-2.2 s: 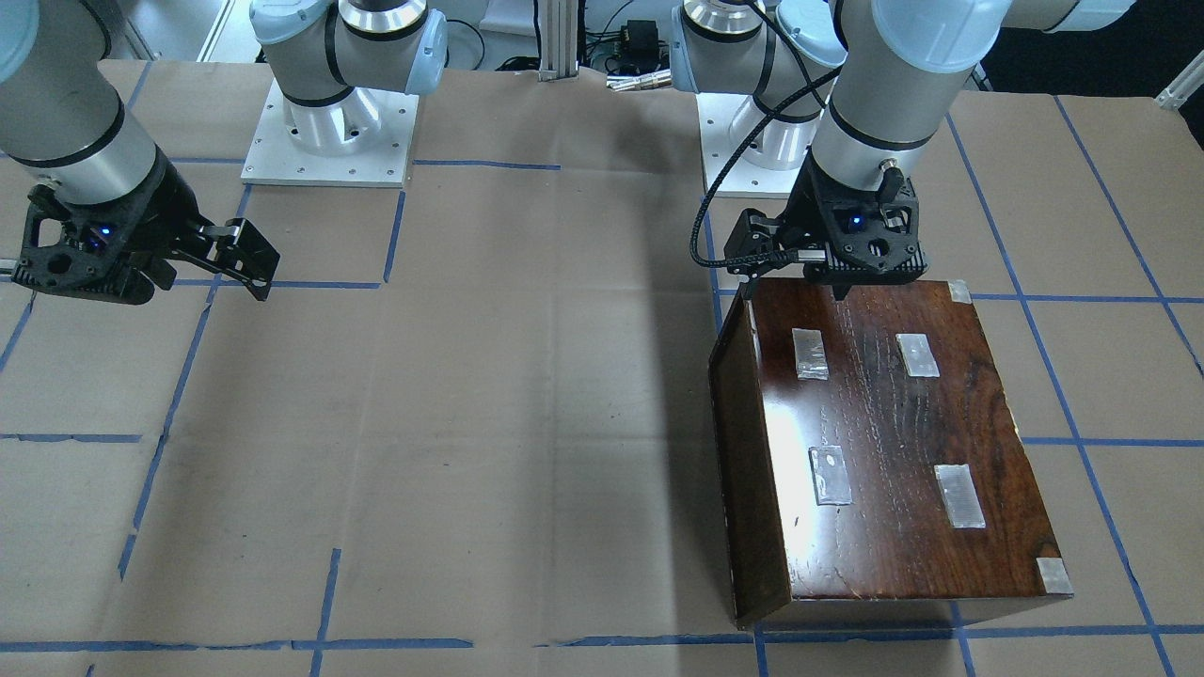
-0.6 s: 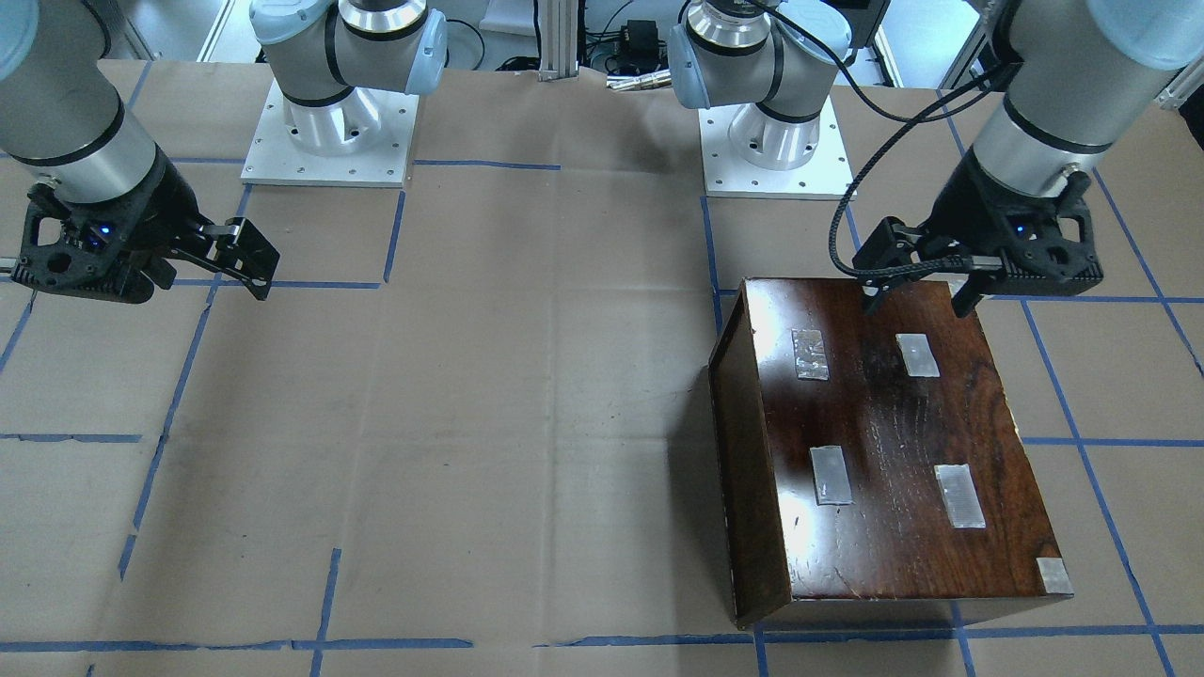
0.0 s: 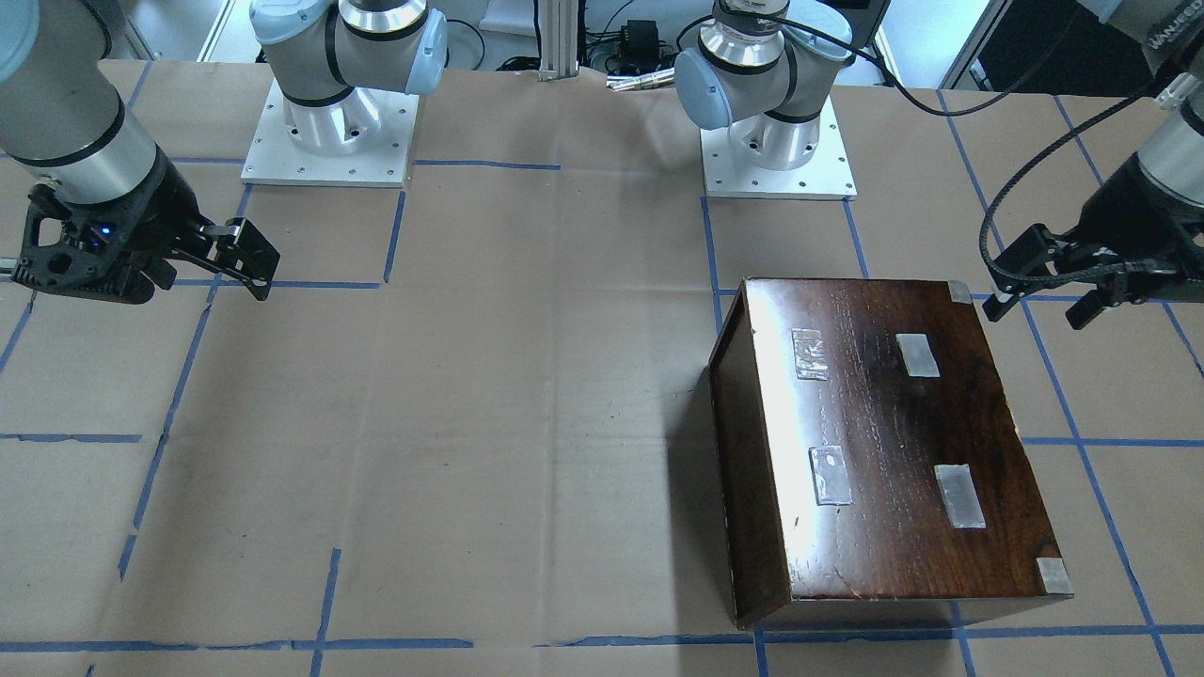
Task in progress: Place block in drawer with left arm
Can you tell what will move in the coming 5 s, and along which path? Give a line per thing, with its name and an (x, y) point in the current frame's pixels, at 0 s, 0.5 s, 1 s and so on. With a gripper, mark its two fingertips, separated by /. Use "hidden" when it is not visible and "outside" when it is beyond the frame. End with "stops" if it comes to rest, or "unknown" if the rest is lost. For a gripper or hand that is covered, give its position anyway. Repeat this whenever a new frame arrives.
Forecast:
robot's left gripper: (1060, 324)/(984, 316) (1105, 340)/(1039, 329) (1104, 369)/(1048, 358) (1090, 407)/(1037, 398) (1079, 421)/(1027, 412) (1067, 436)/(1014, 425) (1062, 442)/(1009, 432) (1057, 449)/(1006, 439) (1050, 452)/(999, 442) (1047, 454)/(998, 443) (1057, 458)/(1007, 448)

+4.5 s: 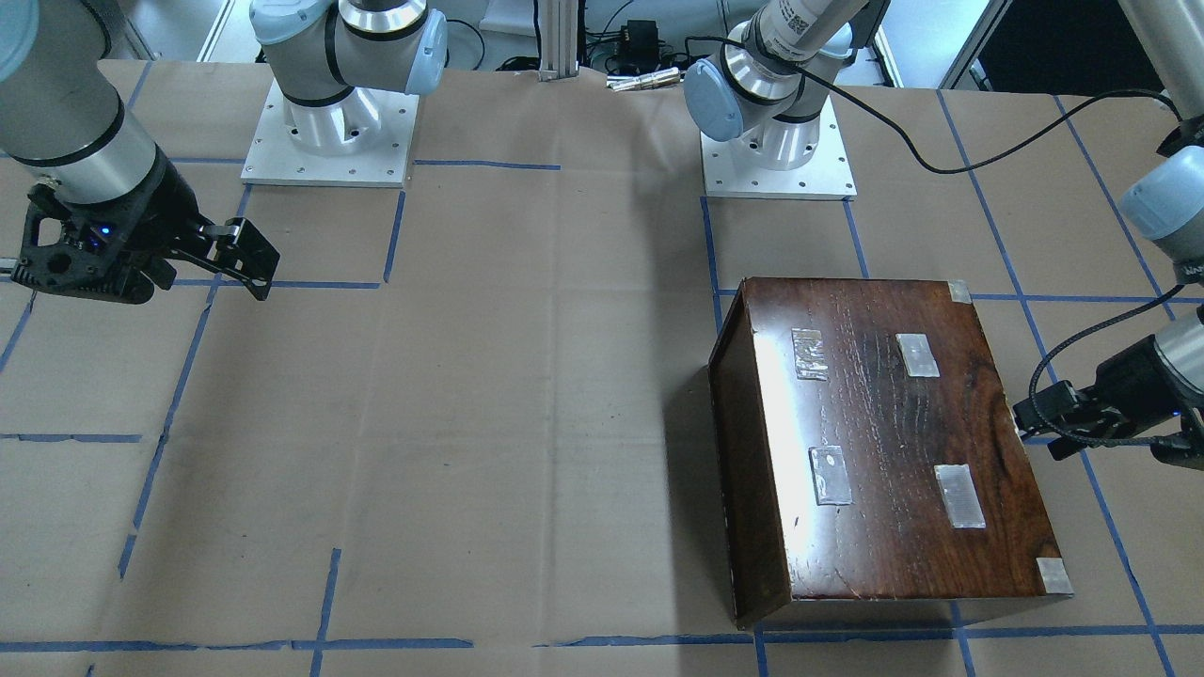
light wooden drawer: hidden hidden (929, 446) (939, 446) (952, 446) (968, 446) (983, 446) (997, 446) (1011, 446) (1020, 446) (1025, 446)
robot's left gripper: (1047, 454)/(997, 443) (1056, 457)/(1006, 447) (1068, 456)/(1020, 448) (1085, 458)/(1037, 451) (1100, 458)/(1053, 452) (1115, 457)/(1068, 451) (1132, 453)/(1082, 449) (1147, 450)/(1095, 447) (1167, 446)/(1114, 445) (1174, 445)/(1121, 445) (1202, 443)/(1149, 444)

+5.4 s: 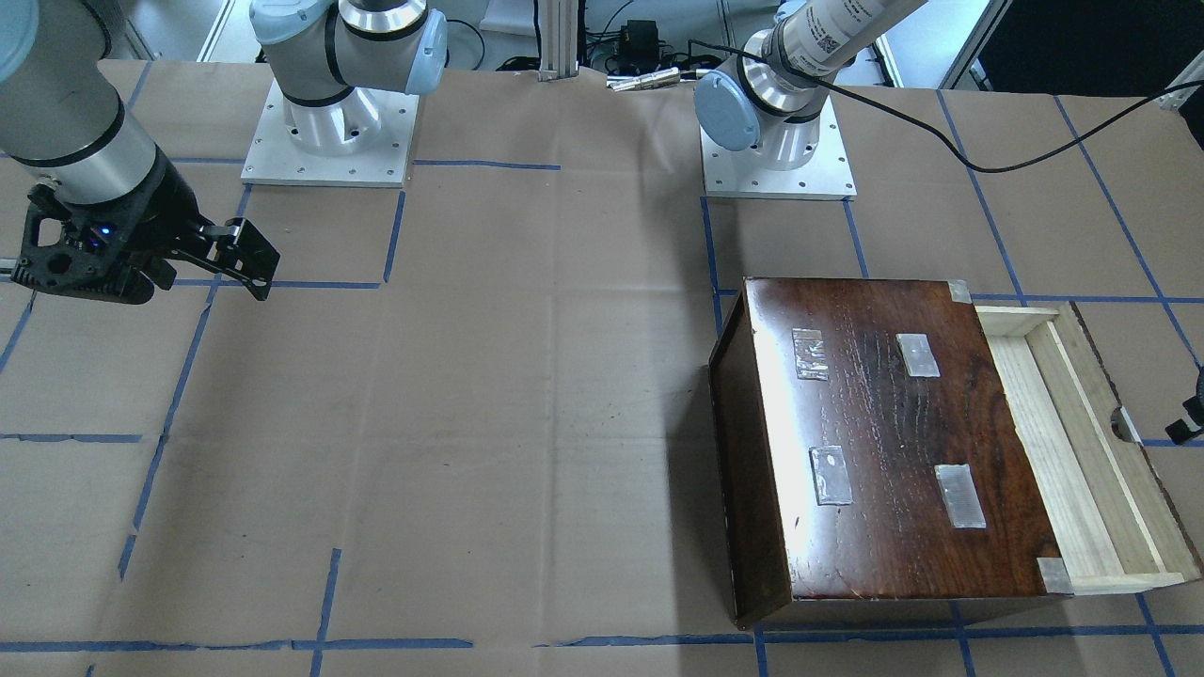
robot's left gripper: outside/(1174, 439) outside outside outside outside outside outside outside outside outside outside

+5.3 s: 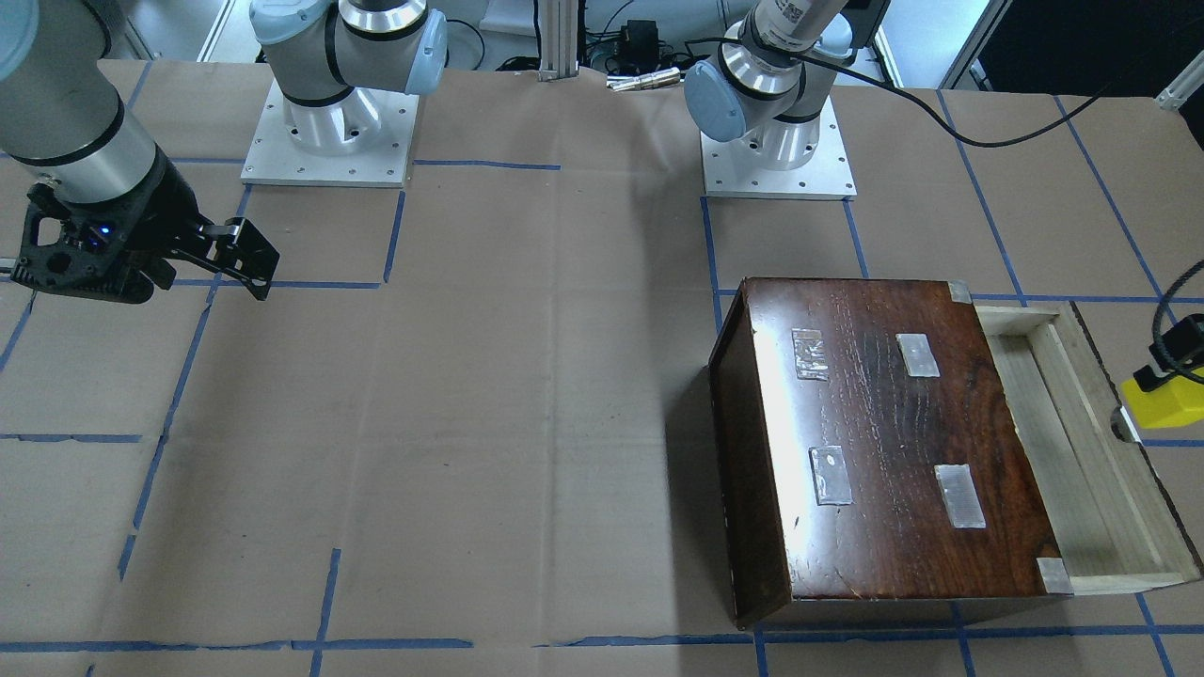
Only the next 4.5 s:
yellow block: (1163, 399) (1119, 403) (1076, 408) (1042, 412) stops
robot's left gripper: (1185, 384)/(1144, 384) (1100, 393)/(1060, 394) (1060, 407)/(1021, 408) (1096, 404)/(1033, 406) (1123, 352)/(1048, 355) (1044, 306)/(968, 313) (928, 268)/(849, 275) (855, 254)/(772, 260) stops

